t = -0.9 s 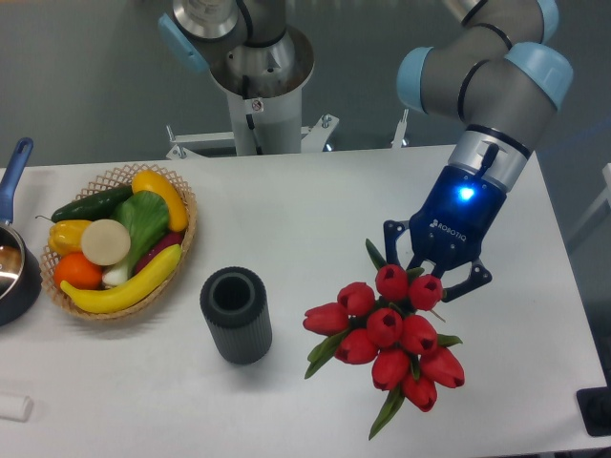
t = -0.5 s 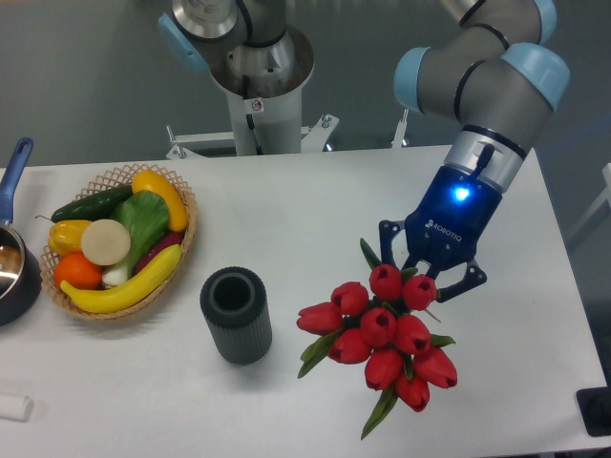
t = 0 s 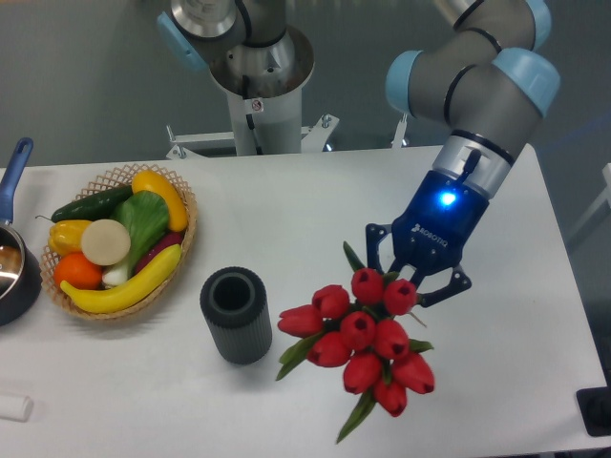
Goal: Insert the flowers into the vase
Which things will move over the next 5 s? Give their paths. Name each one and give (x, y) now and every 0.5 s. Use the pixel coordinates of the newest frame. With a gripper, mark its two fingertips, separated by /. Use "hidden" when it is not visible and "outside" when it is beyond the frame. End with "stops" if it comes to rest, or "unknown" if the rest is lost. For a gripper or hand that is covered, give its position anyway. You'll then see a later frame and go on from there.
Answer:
red tulip bouquet: (363, 337) (312, 310) (260, 252) (208, 195) (204, 214) (199, 233) (195, 253) (193, 272) (193, 278) (192, 280) (204, 290)
gripper: (382, 325)/(374, 319) (334, 328)/(326, 321) (275, 272)/(268, 265) (229, 234)/(222, 227) (206, 241)/(200, 233) (209, 258)/(203, 250) (210, 279)/(205, 271) (215, 292)/(209, 284) (215, 295)/(210, 287) (216, 297)/(209, 286) (225, 304)/(211, 282)

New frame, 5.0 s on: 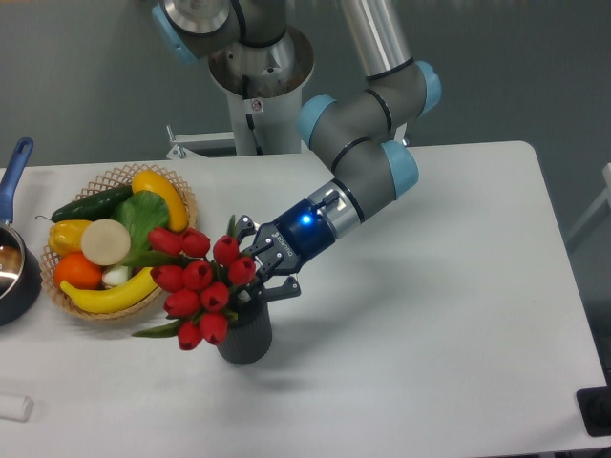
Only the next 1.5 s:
gripper: (225, 304)/(211, 282) (234, 309)/(209, 272) (250, 306)/(216, 261) (279, 290)/(240, 249)

